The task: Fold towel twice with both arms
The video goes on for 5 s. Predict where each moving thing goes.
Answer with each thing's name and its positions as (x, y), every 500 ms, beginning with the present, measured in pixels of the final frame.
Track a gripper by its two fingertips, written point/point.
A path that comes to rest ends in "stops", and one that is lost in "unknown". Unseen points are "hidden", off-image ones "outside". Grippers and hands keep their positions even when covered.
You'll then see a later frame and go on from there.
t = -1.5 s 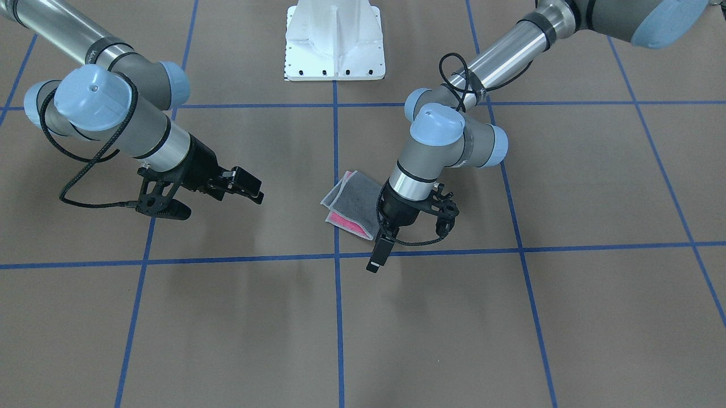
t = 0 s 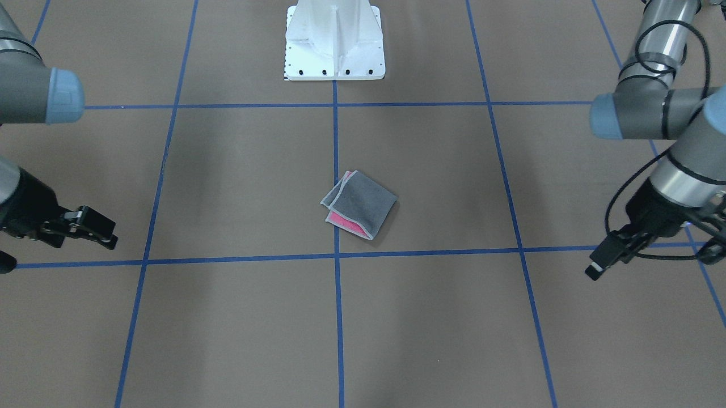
robot's left gripper: (615, 262)/(586, 276) outside/(691, 239) outside outside outside outside stops
robot's right gripper: (115, 244)/(66, 243) outside outside outside outside outside outside outside outside outside outside

